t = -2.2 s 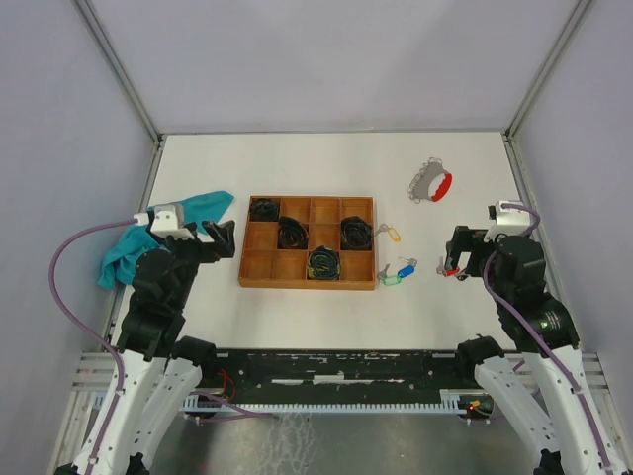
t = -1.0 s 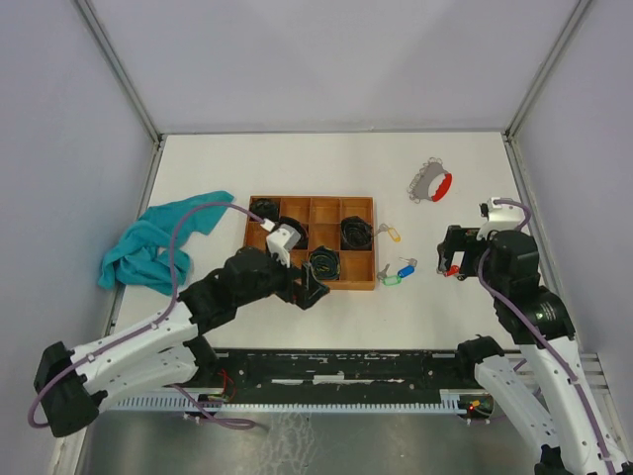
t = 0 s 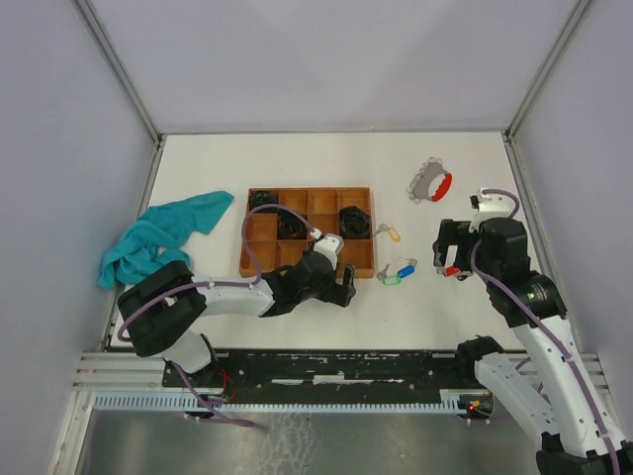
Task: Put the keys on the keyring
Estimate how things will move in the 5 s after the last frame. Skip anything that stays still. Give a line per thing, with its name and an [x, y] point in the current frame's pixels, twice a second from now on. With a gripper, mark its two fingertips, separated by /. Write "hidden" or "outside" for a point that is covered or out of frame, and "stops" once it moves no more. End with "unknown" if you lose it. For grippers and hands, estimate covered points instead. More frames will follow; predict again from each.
wooden compartment tray: [308, 233] [306, 210] [305, 188] [304, 170] stops
metal keyring holder with red handle: [430, 181] [430, 181] [430, 181] [430, 181] [430, 181] [430, 181] [430, 189] [429, 198] [381, 232] [345, 264] [330, 290]
robot's left gripper: [326, 279]/[353, 289] [305, 241]/[332, 241] [306, 213]/[332, 210] [308, 215]/[333, 213] [281, 213]/[310, 211] [252, 216]/[285, 220] [246, 219]/[279, 222] [247, 219]/[280, 223] [263, 242]/[291, 241] [266, 261]/[291, 253] [270, 268]/[294, 260]
robot's right gripper: [435, 244]/[472, 243] [421, 243]/[456, 243] [411, 227]/[443, 229] [417, 199]/[444, 204] [412, 179]/[434, 183] [413, 183]/[435, 188] [417, 186]/[429, 189] [416, 199]/[428, 202] [374, 219]/[386, 218] [327, 287]/[337, 281] [323, 300]/[339, 287]

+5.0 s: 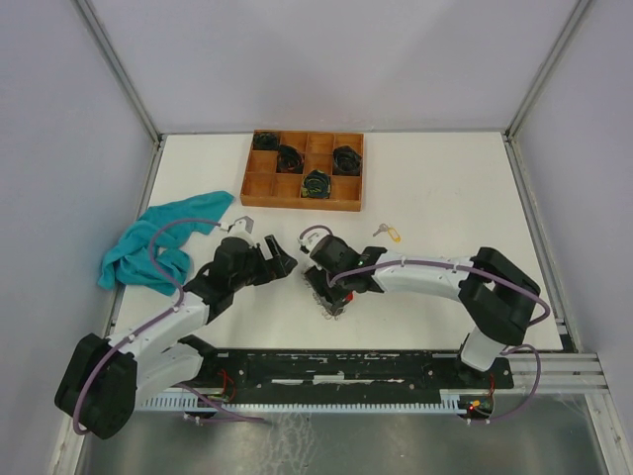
metal keyring holder with red handle: [328, 293] [327, 292] [327, 292] [327, 292] [327, 292] [327, 292] [327, 292] [327, 292] [324, 285] [321, 262] [330, 256]
robot's left gripper: [270, 268]/[294, 261] [273, 273]/[297, 266] [276, 274]/[300, 267] [280, 266]/[303, 258] [284, 258]/[307, 252] [290, 257]/[314, 253] [290, 259]/[314, 256] [291, 261]/[313, 258] [296, 267]/[310, 265] [299, 278]/[312, 275] [291, 243]/[309, 243]
robot's right gripper: [324, 299]/[340, 285] [337, 288]/[352, 277] [338, 282]/[346, 277] [341, 271]/[341, 270] [344, 278]/[349, 273] [353, 301]/[362, 294] [346, 316]/[352, 307] [344, 318]/[346, 314] [345, 303]/[345, 303] [339, 268]/[339, 268] [335, 236]/[335, 236]

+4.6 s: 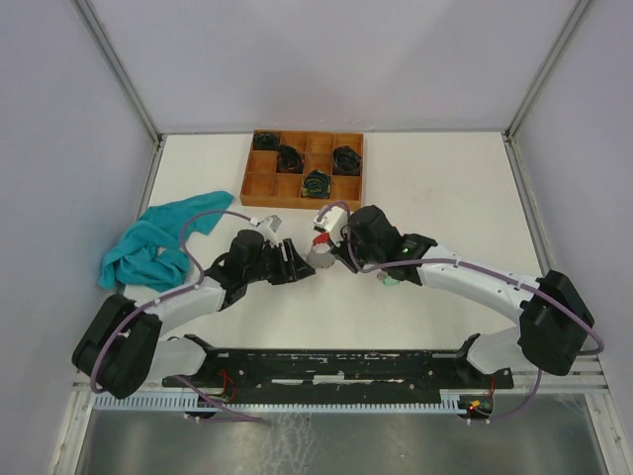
metal keyring holder with red handle: [321, 252] [334, 258] [335, 254] [330, 256] [326, 260] [327, 265] stops
robot's left gripper: [300, 273]/[314, 270] [291, 235]/[311, 238] [302, 225]/[320, 237] [309, 226]/[321, 247] [319, 234]/[325, 251] [324, 241]/[327, 251] [329, 247]/[330, 252] stops
robot's right gripper: [337, 254]/[337, 254] [332, 235]/[332, 235] [332, 233]/[332, 233] [328, 237]/[328, 237] [328, 242]/[328, 242] [330, 248]/[330, 248] [330, 250]/[330, 250] [331, 253]/[331, 253] [340, 250]/[343, 238] [345, 245]/[355, 229] [338, 258]/[345, 244]

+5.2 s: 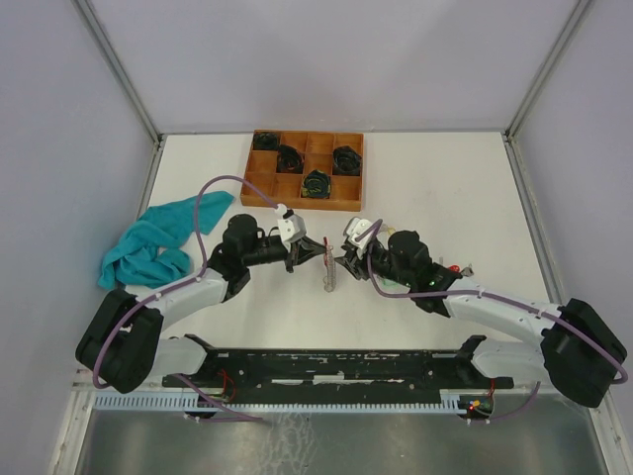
robot's right gripper: [335, 257]/[341, 246] [329, 245]/[335, 236] [327, 242]/[330, 238] [329, 243]/[329, 243] [330, 244]/[330, 244] [329, 245]/[329, 245] [327, 246]/[327, 246] [326, 248]/[326, 248] [325, 249]/[325, 249] [325, 250]/[327, 246] [347, 226]/[357, 214]

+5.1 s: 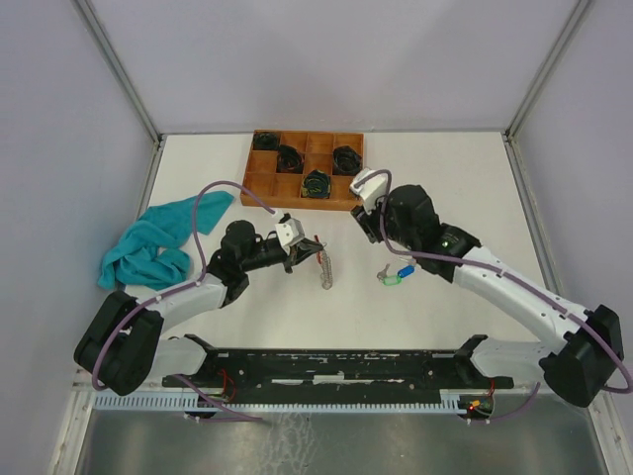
key with yellow tag: hidden hidden [389, 233] [388, 233] [386, 234] [381, 235] [372, 238] [367, 239] [362, 246] [356, 254] [357, 263]
robot's right gripper: [358, 219]/[370, 208] [387, 222]/[401, 216] [386, 216]/[397, 213] [384, 223]/[392, 222] [384, 227]/[386, 227] [384, 229]/[384, 229] [377, 227]/[377, 227] [364, 228]/[364, 228] [349, 218]/[349, 218] [352, 238]/[352, 238] [366, 267]/[366, 267]

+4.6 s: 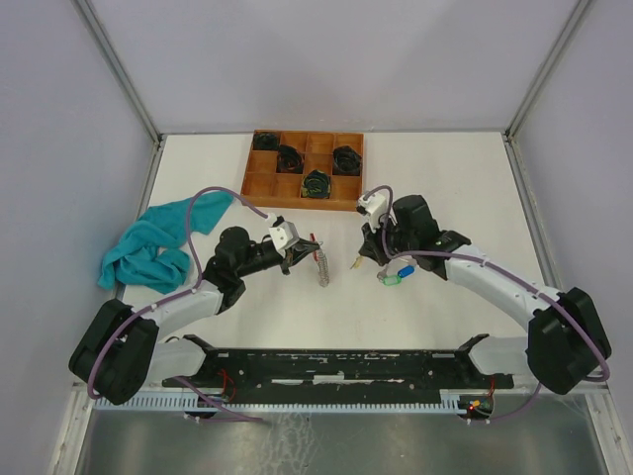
robot's right gripper: [360, 251]/[360, 251] [362, 268]/[362, 268] [353, 260]/[355, 259] [345, 250]/[354, 243] [356, 258]/[365, 255] [355, 260]/[362, 257] [355, 261]/[360, 260] [354, 261]/[358, 260] [355, 262]/[357, 261] [357, 263]/[357, 263] [362, 245]/[362, 245]

